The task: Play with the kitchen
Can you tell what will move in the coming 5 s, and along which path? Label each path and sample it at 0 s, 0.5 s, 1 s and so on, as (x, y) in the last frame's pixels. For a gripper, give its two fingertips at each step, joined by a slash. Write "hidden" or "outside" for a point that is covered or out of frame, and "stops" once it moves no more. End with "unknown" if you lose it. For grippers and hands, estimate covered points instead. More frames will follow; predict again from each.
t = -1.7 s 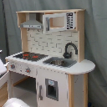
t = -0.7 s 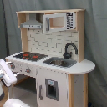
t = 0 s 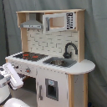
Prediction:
white robot gripper: (18, 67)/(25, 77) (20, 69)/(27, 79) (22, 69)/(29, 79) (22, 68)/(29, 79) (22, 67)/(28, 78) (23, 67)/(29, 78) (25, 66)/(30, 77) (26, 66)/(30, 76) (26, 66)/(30, 75) (27, 68)/(30, 73) (27, 68)/(30, 72)

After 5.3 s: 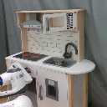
white robot gripper: (27, 68)/(30, 72) (26, 69)/(30, 72) (26, 69)/(30, 71) (26, 70)/(31, 71) (26, 70)/(31, 71) (25, 70)/(31, 71) (24, 69)/(32, 71) (23, 68)/(32, 72) (23, 68)/(31, 73) (22, 68)/(30, 73) (20, 69)/(28, 74)

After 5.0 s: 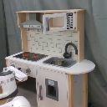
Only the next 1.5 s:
white robot gripper: (20, 69)/(28, 74) (17, 70)/(25, 75) (14, 71)/(22, 76) (11, 72)/(19, 77)

